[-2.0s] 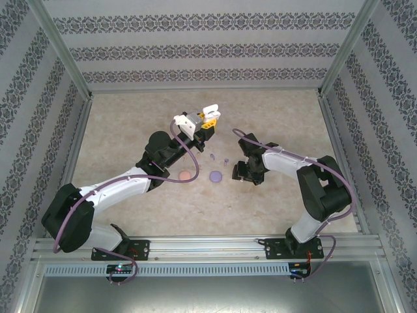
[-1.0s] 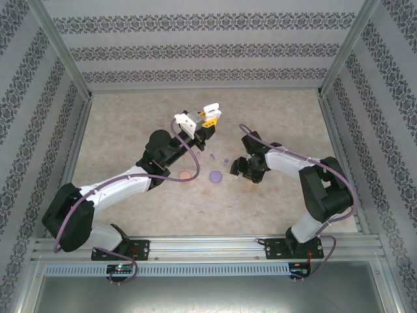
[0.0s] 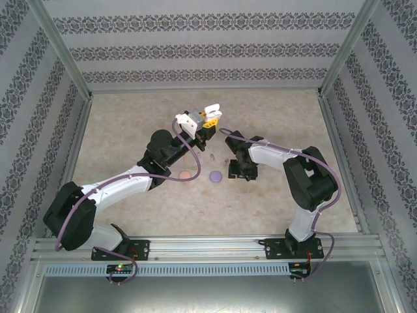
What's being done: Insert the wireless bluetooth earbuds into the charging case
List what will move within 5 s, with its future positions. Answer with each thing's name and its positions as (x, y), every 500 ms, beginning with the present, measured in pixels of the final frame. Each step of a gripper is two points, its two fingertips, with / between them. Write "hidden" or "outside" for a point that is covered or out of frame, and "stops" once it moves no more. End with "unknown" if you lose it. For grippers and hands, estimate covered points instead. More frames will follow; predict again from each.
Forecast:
robot's right gripper: (235, 177)/(247, 178) (233, 173)/(246, 175) (236, 178)/(248, 180) (238, 182)/(250, 185) (236, 168)/(247, 172) (236, 171)/(246, 175) (240, 177)/(249, 180) (242, 182)/(252, 186) (223, 179)/(232, 183) (224, 180)/(233, 184) (233, 180)/(243, 184)

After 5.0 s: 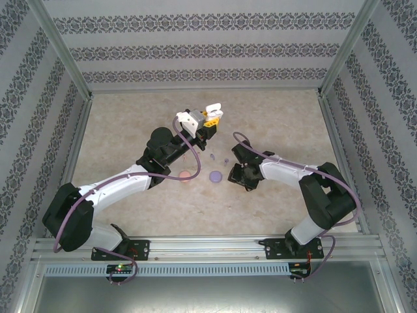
robot's right gripper: (233, 180)/(242, 184) (232, 170)/(242, 174) (244, 166)/(254, 172) (243, 172)/(254, 177) (240, 172)/(251, 176) (234, 167)/(245, 171) (241, 161)/(251, 168) (243, 173)/(251, 182) (245, 174)/(251, 182) (246, 176)/(251, 182) (247, 178)/(251, 182)

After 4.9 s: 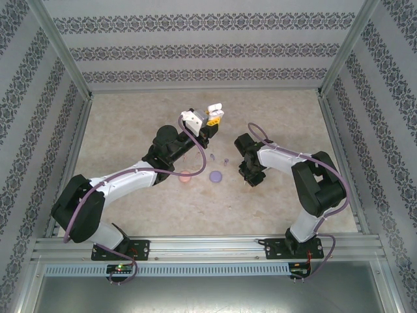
white charging case: (216, 111) (217, 111) (220, 113) (221, 115) (224, 107) (223, 100) stops
white earbud: (246, 183) (246, 174) hidden hidden hidden hidden hidden hidden hidden hidden hidden
robot's left gripper: (215, 115)/(218, 118) (216, 114)/(220, 118) (219, 117)/(222, 120) (220, 117)/(223, 121) (225, 109)/(228, 113) (224, 103)/(228, 107) stops
robot's right gripper: (247, 178)/(251, 182) (245, 169)/(249, 172) (249, 126)/(253, 129) (248, 95)/(253, 97) (236, 97)/(240, 99) (228, 98)/(232, 100) (226, 98)/(229, 100) (226, 96)/(229, 98) (224, 97)/(227, 99) (224, 97)/(227, 99) (225, 102)/(228, 103)

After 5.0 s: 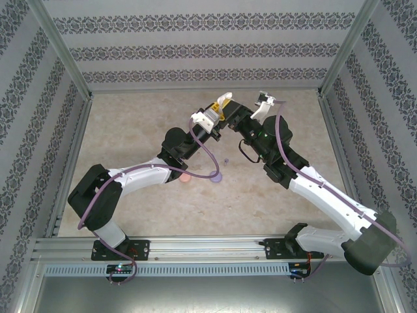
white charging case: (225, 101) (226, 103) (226, 104) (224, 103) (217, 108) (212, 113) (211, 115) (211, 115) (213, 116) (215, 118) (217, 118)
white earbud: hidden hidden hidden (221, 108) (215, 113) (210, 119) (209, 120) (209, 120) (211, 121) (213, 123) (215, 123)
robot's left gripper: (225, 104)/(229, 108) (226, 106)/(230, 109) (227, 107)/(231, 111) (226, 105)/(230, 109) (217, 111)/(221, 115) (211, 117)/(215, 121) (212, 118)/(215, 122) (212, 118)/(215, 122) (212, 118)/(216, 122) (213, 120)/(217, 124) (217, 122)/(221, 125)
robot's right gripper: (225, 102)/(228, 103) (224, 101)/(229, 105) (225, 101)/(232, 107) (235, 102)/(247, 111) (276, 115)/(289, 126) (263, 147)/(277, 153) (256, 153)/(269, 159) (256, 154)/(268, 161) (255, 157)/(268, 164) (259, 155)/(269, 163) (259, 157)/(267, 164)

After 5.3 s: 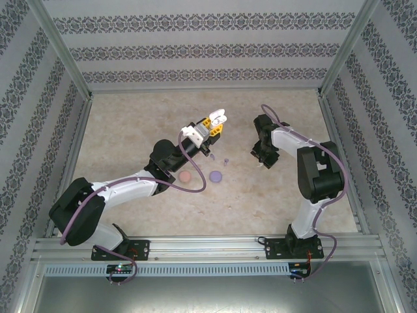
white charging case: (218, 117) (217, 117) (216, 115) (216, 116) (220, 117) (223, 117) (226, 118) (228, 116) stops
white earbud: (216, 122) (215, 121) (214, 120) (214, 121) (217, 121) (220, 122) (223, 122) (225, 120) stops
robot's left gripper: (217, 120)/(221, 124) (217, 119)/(220, 123) (216, 119)/(219, 122) (216, 119)/(220, 122) (217, 119)/(220, 123) (221, 119)/(224, 123) (225, 120)/(228, 125) (228, 119)/(231, 123) stops
robot's right gripper: (258, 158)/(266, 165) (258, 159)/(265, 166) (258, 160)/(264, 165) (260, 160)/(264, 164) (262, 151)/(266, 155) (261, 117)/(265, 119) (248, 97)/(254, 97) (240, 103)/(246, 102) (237, 106)/(243, 104) (235, 108)/(240, 107) (235, 107)/(240, 106)

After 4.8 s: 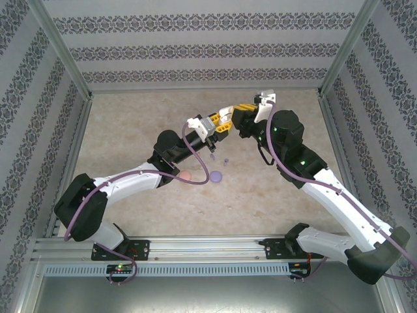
white charging case: (227, 114) (226, 113) (227, 115) (227, 115) (228, 115) (228, 115) (228, 115) (228, 120) (229, 126) (232, 126) (235, 127)
white earbud: (224, 118) (223, 117) (224, 119) (224, 119) (225, 120) (225, 120) (224, 119) (225, 124) (225, 130) (228, 129) (231, 130)
white earbud: hidden hidden hidden hidden (232, 117) (232, 117) (232, 117) (233, 122) (234, 129) (237, 129) (240, 130)
robot's left gripper: (228, 117)/(231, 121) (227, 116)/(230, 121) (227, 117)/(231, 122) (228, 118)/(231, 123) (228, 118)/(231, 123) (228, 118)/(231, 122) (227, 116)/(230, 121) (228, 122)/(231, 126) (229, 128)/(230, 133) (232, 129)/(234, 134) (236, 129)/(237, 134)
robot's right gripper: (235, 108)/(240, 107) (233, 108)/(238, 107) (232, 111)/(236, 109) (230, 114)/(236, 111) (229, 116)/(239, 111) (229, 123)/(244, 116) (248, 127)/(265, 122) (248, 100)/(253, 100) (248, 97)/(251, 97) (232, 98)/(234, 98) (232, 112)/(232, 112)

